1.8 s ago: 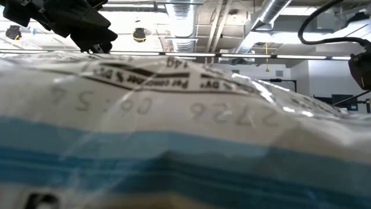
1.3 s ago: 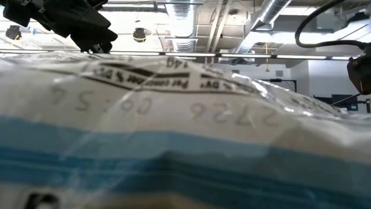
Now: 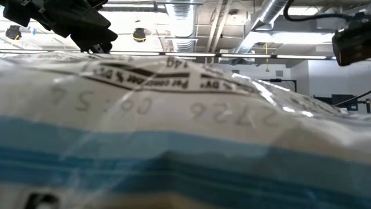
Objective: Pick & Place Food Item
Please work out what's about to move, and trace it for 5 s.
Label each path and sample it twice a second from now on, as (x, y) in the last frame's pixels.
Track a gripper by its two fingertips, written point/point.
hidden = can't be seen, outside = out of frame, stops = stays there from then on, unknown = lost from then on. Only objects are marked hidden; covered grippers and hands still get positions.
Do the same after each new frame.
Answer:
red-edged ramen packet: hidden hidden (345, 104) (312, 87) (286, 70) (274, 57) (293, 79) (309, 100) (311, 112) (313, 117) hidden
robot's right gripper: outside outside (344, 68)/(344, 68) (314, 51)/(314, 51) (290, 37)/(290, 37) (279, 30)/(279, 30) (288, 52)/(288, 52) (299, 76)/(299, 76) (303, 92)/(303, 92) (307, 97)/(307, 97) (308, 101)/(308, 101)

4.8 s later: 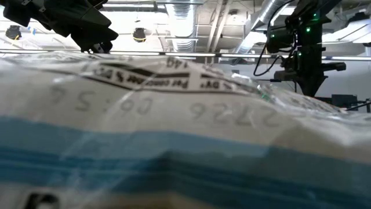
robot's right gripper: (308, 101)/(308, 101) (307, 101)/(309, 101) (304, 101)/(310, 100) (288, 89)/(293, 89) (273, 76)/(277, 77) (262, 61)/(264, 66) (267, 89)/(268, 95) (270, 104)/(271, 110) (263, 132)/(264, 138) (260, 131)/(261, 138) (254, 134)/(256, 140)

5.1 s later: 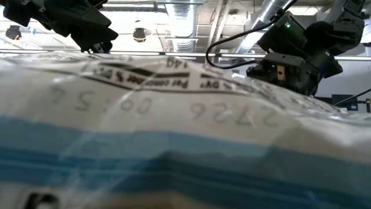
pink ramen packet: hidden hidden hidden hidden hidden (275, 74) (275, 74) (276, 85) (275, 93) (281, 104) hidden
robot's right gripper: (255, 135)/(256, 139) (253, 136)/(253, 136) (251, 126)/(251, 126) (252, 93)/(252, 93) (259, 63)/(259, 63) (265, 36)/(265, 36) (271, 46)/(271, 46) (280, 69)/(280, 69) (271, 72)/(271, 72) (278, 82)/(278, 82) (291, 93)/(291, 93)

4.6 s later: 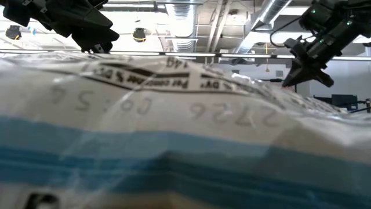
robot's left gripper: (118, 37)/(112, 27) (118, 37)/(112, 27) (118, 37)/(112, 27) (118, 37)/(112, 27) (118, 37)/(112, 27) (117, 38)/(112, 28) (101, 27)/(92, 15) (63, 32)/(50, 17) (25, 99)/(17, 91) (13, 117)/(7, 107) (1, 139)/outside
robot's right gripper: (282, 86)/(282, 86) (294, 95)/(294, 95) (307, 101)/(307, 101) (309, 107)/(309, 107) (304, 103)/(310, 105) (301, 87)/(307, 90) (290, 57)/(293, 62) (290, 51)/(292, 57) stops

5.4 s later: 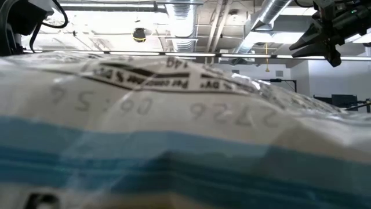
Maruchan roast beef ramen packet: hidden hidden hidden hidden hidden hidden (34, 50) (94, 28) (141, 28) (152, 34) (159, 42)
robot's left gripper: outside outside outside outside outside outside (34, 8)/(34, 8) outside outside (156, 7)/(156, 7) (158, 16)/(158, 16)
robot's right gripper: (290, 51)/(292, 56) (290, 51)/(292, 57) (290, 51)/(292, 57) (290, 51)/(292, 57) (290, 51)/(292, 57) (290, 51)/(292, 57) (290, 51)/(292, 57) (287, 46)/(289, 52) (275, 48)/(277, 54) (256, 43)/(257, 49) (242, 38)/(243, 44)

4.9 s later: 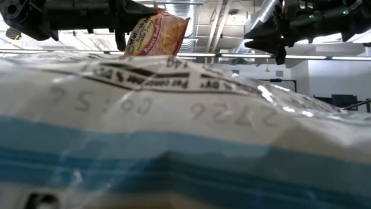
Maruchan roast beef ramen packet: (155, 39) (174, 51) (186, 55) (187, 57) (187, 57) (188, 58) (188, 58) (189, 59) (200, 57) (215, 53) (239, 59)
robot's left gripper: (156, 12)/(156, 12) (174, 28)/(174, 28) (185, 32)/(185, 32) (185, 35)/(185, 35) (185, 36)/(185, 36) (186, 34)/(186, 34) (186, 34)/(186, 34) (186, 38)/(187, 33) (178, 41)/(181, 27) (167, 37)/(170, 24) (168, 36)/(170, 23)
robot's right gripper: (245, 38)/(245, 44) (234, 38)/(233, 48) (226, 40)/(224, 55) (212, 38)/(210, 52) (205, 47)/(206, 60) (207, 53)/(207, 61) (207, 55)/(207, 56) (207, 56)/(207, 56) (210, 56)/(210, 56) (228, 46)/(228, 46) (254, 47)/(254, 47)

